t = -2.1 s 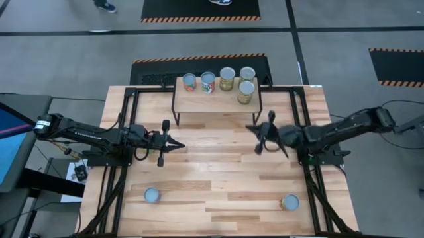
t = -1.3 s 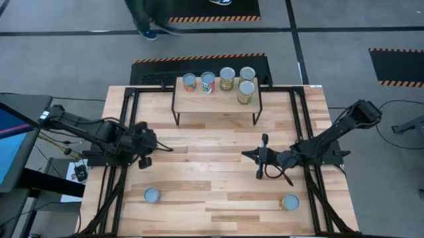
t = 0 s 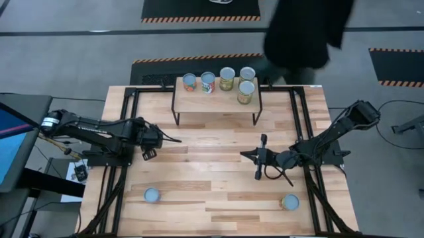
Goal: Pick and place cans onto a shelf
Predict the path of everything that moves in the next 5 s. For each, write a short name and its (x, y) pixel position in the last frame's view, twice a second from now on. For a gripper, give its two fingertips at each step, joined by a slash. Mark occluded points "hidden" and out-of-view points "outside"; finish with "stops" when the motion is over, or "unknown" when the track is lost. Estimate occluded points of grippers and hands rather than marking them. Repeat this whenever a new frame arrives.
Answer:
green-label can: hidden hidden (163, 147) (164, 146) (183, 152) (205, 155) (212, 155) (213, 154) (211, 154) (208, 153) (202, 153)
robot's left gripper: (149, 138)/(151, 143) (150, 141)/(150, 141) (157, 143)/(157, 143) (158, 144)/(158, 144) (180, 146)/(180, 146) (203, 151)/(203, 151) (208, 150)/(208, 150) (199, 155)/(199, 155) (196, 162)/(196, 162) (195, 167)/(195, 167) (198, 168)/(198, 168)
robot's right gripper: (240, 153)/(240, 153) (240, 153)/(240, 153) (240, 155)/(240, 154) (240, 154)/(240, 154) (240, 154)/(240, 154) (240, 155)/(240, 154) (240, 155)/(240, 154) (236, 152)/(237, 149) (218, 150)/(220, 142) (213, 149)/(214, 143) (207, 154)/(207, 152)

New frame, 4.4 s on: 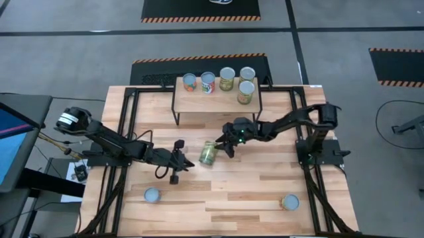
green-label can: (209, 153) (203, 153) (197, 152) (208, 132) (219, 109) (226, 96) (227, 95) (227, 96) (228, 96) (228, 93) (228, 91)
robot's right gripper: (214, 148)/(216, 141) (208, 154)/(208, 151) (205, 153)/(205, 152) (213, 147)/(213, 147) (225, 109)/(225, 109) (227, 98)/(227, 97) (225, 100)/(226, 97) (226, 100)/(226, 98) (233, 108)/(233, 108) (226, 102)/(226, 102) (225, 105)/(225, 104)

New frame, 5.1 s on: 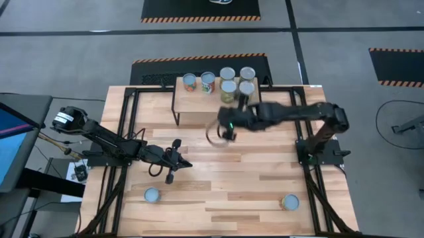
colorful fruit can: (290, 202) hidden hidden hidden hidden hidden (206, 99) (202, 95) (209, 94) (211, 98) (211, 101)
robot's left gripper: (193, 166)/(193, 166) (193, 166)/(193, 166) (193, 166)/(193, 166) (193, 166)/(193, 166) (193, 168)/(193, 168) (186, 157)/(186, 157) (184, 142)/(184, 142) (184, 134)/(184, 134) stops
robot's right gripper: (225, 113)/(225, 112) (236, 167)/(236, 166) (279, 203)/(280, 201) (283, 202)/(287, 198) (281, 198)/(281, 197) (243, 172)/(243, 171) (211, 106)/(211, 106) (206, 100)/(206, 99) (214, 99)/(214, 98) (214, 101)/(214, 100) (212, 103)/(211, 99)

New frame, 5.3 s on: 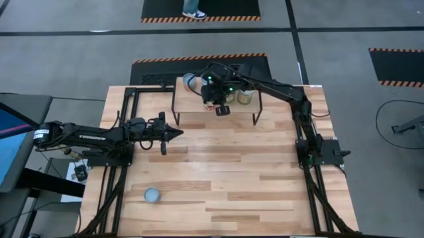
robot's right gripper: (210, 102)/(209, 97) (212, 106)/(212, 106) (213, 115)/(213, 115) (209, 109)/(209, 108) (213, 113)/(214, 112) (229, 80)/(229, 79) (229, 82)/(229, 81) (227, 86)/(228, 86) (226, 89)/(227, 89) (226, 83)/(226, 83) (229, 81)/(230, 81)

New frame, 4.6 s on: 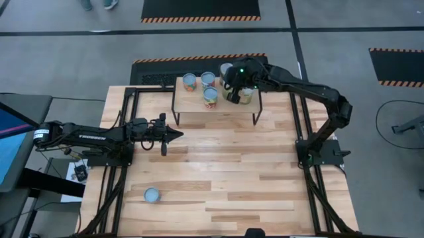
robot's right gripper: (227, 81)/(227, 80) (230, 82)/(230, 82) (228, 85)/(228, 85) (229, 88)/(229, 87) (228, 87)/(228, 87) (235, 101)/(235, 100) (234, 97)/(234, 97) (230, 95)/(230, 95) (218, 104)/(218, 104) (211, 107)/(211, 107) (214, 107)/(214, 107)

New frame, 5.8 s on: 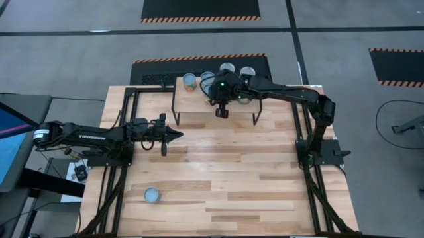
short orange-label can: (152, 195) (152, 195) (152, 195) (152, 195) (152, 195) (152, 195) (152, 194) (152, 193) (152, 191) (163, 163) (180, 118)
robot's left gripper: (184, 134)/(184, 134) (184, 134)/(184, 134) (184, 134)/(184, 134) (183, 136)/(183, 136) (183, 141)/(183, 141) (179, 157)/(178, 157) (162, 170)/(160, 175) (153, 184)/(151, 191) (154, 185)/(154, 188) (160, 170)/(160, 170) (176, 105)/(176, 106)
robot's right gripper: (211, 100)/(211, 99) (211, 96)/(211, 95) (214, 99)/(214, 99) (212, 106)/(212, 105) (198, 136)/(197, 136) (202, 144)/(202, 144) (203, 147)/(203, 147) stops

